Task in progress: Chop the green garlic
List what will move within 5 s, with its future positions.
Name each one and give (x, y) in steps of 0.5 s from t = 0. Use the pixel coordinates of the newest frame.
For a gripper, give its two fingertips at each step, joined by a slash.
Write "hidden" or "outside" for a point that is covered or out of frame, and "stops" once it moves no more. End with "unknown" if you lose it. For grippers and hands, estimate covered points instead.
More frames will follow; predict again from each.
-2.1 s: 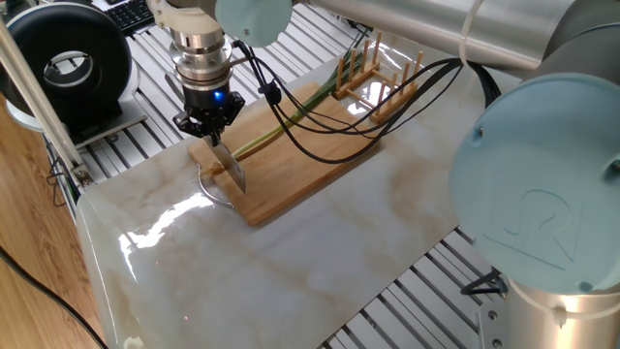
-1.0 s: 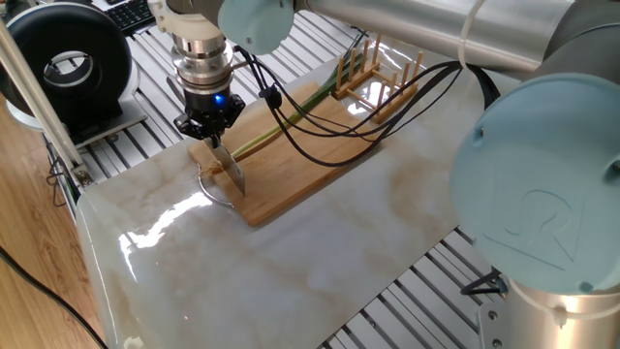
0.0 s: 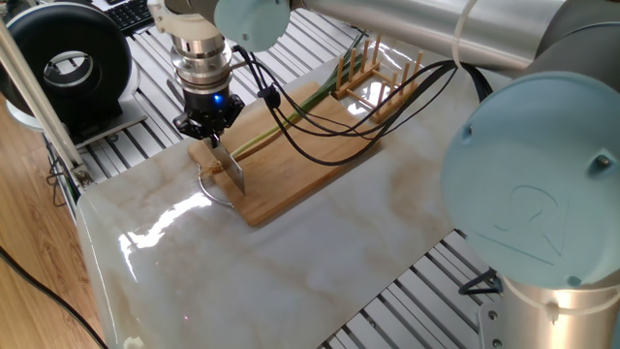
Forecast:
steel cleaver knife: (213, 148) (213, 148) (213, 148) (214, 149) (215, 149) (210, 149) (202, 153) (197, 153) (196, 150) (212, 142) (228, 133)
brown root end of green garlic: (216, 170) (216, 170) (216, 170) (215, 171) (214, 171) (211, 174) (206, 178) hidden hidden (205, 177) (205, 177)
gripper: (216, 146)/(217, 146) (221, 150)/(221, 150) (218, 152)/(219, 152) (218, 148)/(219, 147) (216, 148)/(217, 147) (214, 149)/(215, 148) (202, 153)/(203, 153) (198, 153)/(198, 153) (193, 150)/(194, 149) (209, 143)/(210, 142) (230, 134)/(231, 134)

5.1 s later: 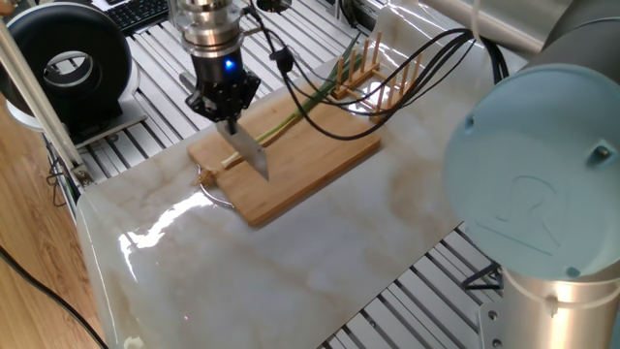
steel cleaver knife: (231, 132) (241, 127) (246, 123) (248, 119) (249, 116) (251, 112) (259, 105) (271, 94) (284, 84) (288, 80) (293, 76)
gripper: (234, 131)/(234, 131) (244, 124)/(245, 124) (251, 122)/(251, 122) (252, 118)/(253, 118) (252, 116)/(253, 116) (252, 113)/(253, 112) (256, 109)/(256, 109) (267, 100)/(268, 99) (284, 87)/(284, 86) (291, 81)/(292, 80) (291, 81)/(292, 80)

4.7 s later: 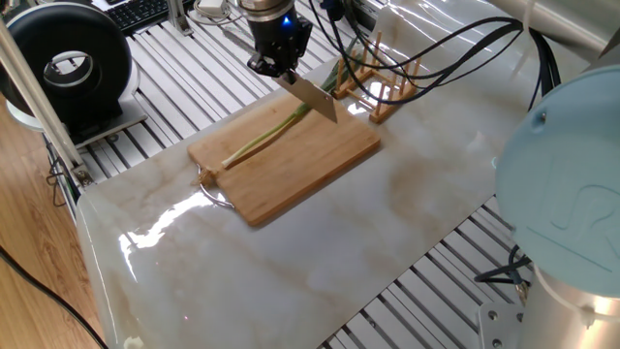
steel cleaver knife: (289, 80) (299, 72) (320, 57) (328, 54) (338, 49) (348, 45) (355, 37) (361, 36) (366, 34) (370, 36) (370, 43)
gripper: (291, 82)/(292, 81) (297, 75)/(298, 74) (323, 58)/(323, 58) (339, 53)/(340, 53) (345, 50)/(345, 50) (351, 44)/(352, 44) (358, 38)/(358, 38) (363, 36)/(364, 36) (367, 35)/(368, 35) (371, 39)/(371, 38) (371, 45)/(371, 45)

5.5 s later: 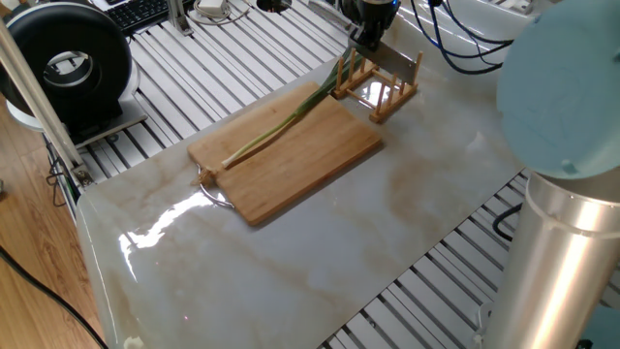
steel cleaver knife: (371, 48) (370, 54) (369, 58) (370, 61) (371, 62) (372, 64) (372, 66) stops
gripper: (372, 50)/(372, 50) (371, 54)/(372, 54) (369, 59)/(370, 58) (371, 61)/(371, 61) (370, 64)/(373, 61) (373, 65)/(376, 62) (374, 68)/(377, 64) (374, 69)/(380, 63) (372, 63)/(378, 57) (362, 51)/(363, 49) (337, 50)/(337, 50)

